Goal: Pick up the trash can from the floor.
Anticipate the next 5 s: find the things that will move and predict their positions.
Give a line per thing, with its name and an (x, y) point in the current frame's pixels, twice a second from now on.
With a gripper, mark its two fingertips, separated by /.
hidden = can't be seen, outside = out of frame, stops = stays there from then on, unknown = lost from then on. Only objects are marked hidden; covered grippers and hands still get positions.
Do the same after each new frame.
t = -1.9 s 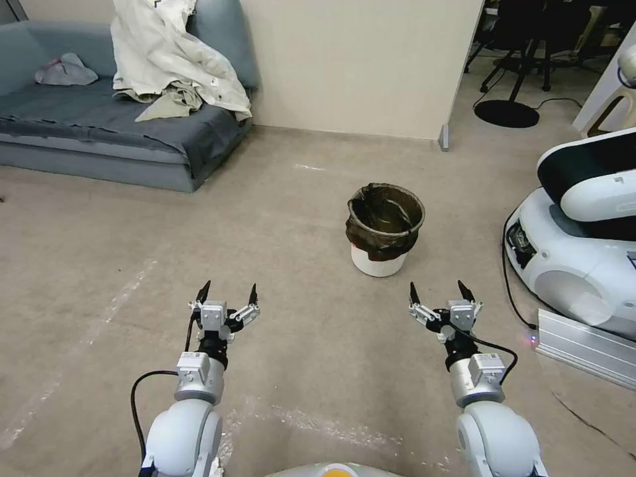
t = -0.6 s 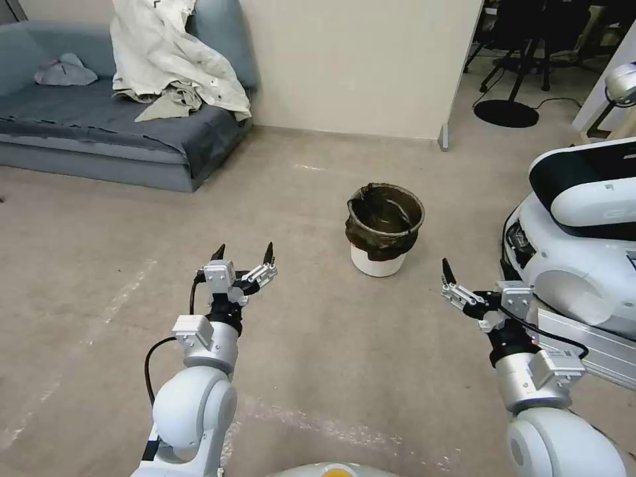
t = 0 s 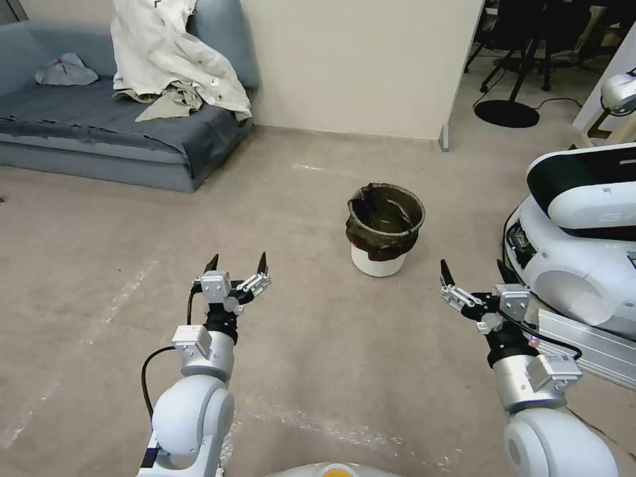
white trash can with dark liner: (384, 229) (367, 227) (347, 226) (315, 226) (295, 230) (293, 239) (293, 251) (292, 264) (291, 278) stops
robot's left gripper: (219, 255)/(266, 252) (219, 260)/(264, 256) (220, 258)/(265, 255) (222, 258)/(267, 254) (220, 256)/(265, 253) (219, 253)/(264, 249) (219, 252)/(264, 247) (219, 251)/(264, 246) (223, 249)/(268, 246) (258, 256)/(298, 252) (266, 252)/(303, 248)
robot's right gripper: (500, 257)/(444, 257) (495, 255)/(441, 255) (493, 256)/(439, 255) (492, 254)/(439, 254) (484, 253)/(432, 254) (481, 253)/(430, 254) (480, 254)/(429, 254) (478, 254)/(427, 254) (477, 254)/(425, 254) stops

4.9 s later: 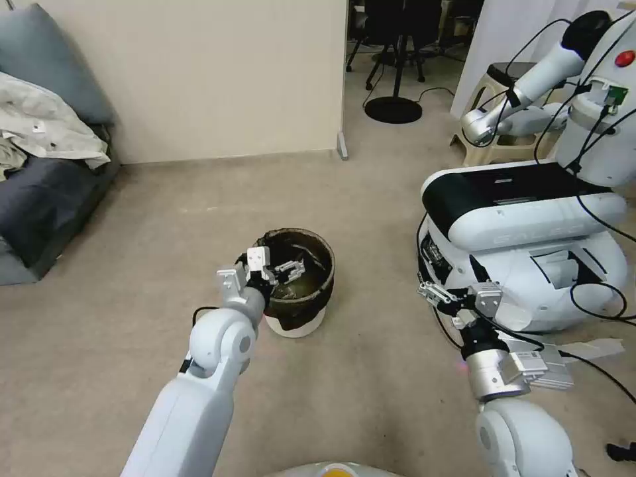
robot's left gripper: (267, 257)/(304, 253) (250, 226)/(287, 220) (221, 231)/(260, 229) (224, 251)/(262, 251) (228, 264)/(266, 265) (238, 266)/(274, 266) (245, 264)/(280, 264) (250, 267)/(280, 267) (253, 268)/(265, 268) (252, 266)/(255, 266) (243, 254)/(245, 254)

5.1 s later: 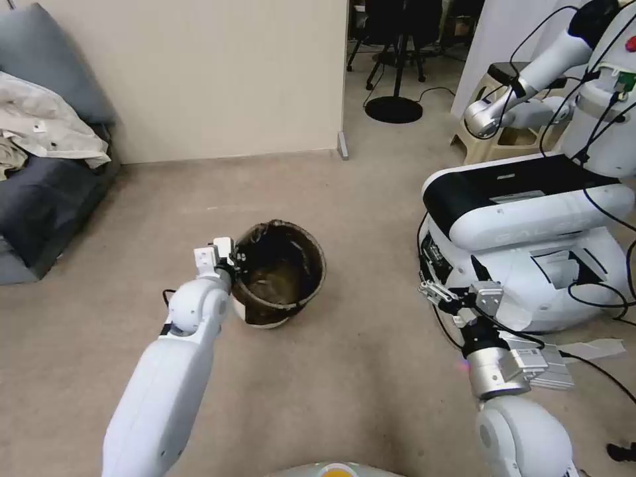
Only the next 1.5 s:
white trash can with dark liner: (277, 273) (274, 265) (271, 257) (268, 250)
robot's left gripper: (240, 251)/(242, 250) (228, 239)/(230, 238) (226, 236)/(227, 236) (225, 234)/(226, 233)

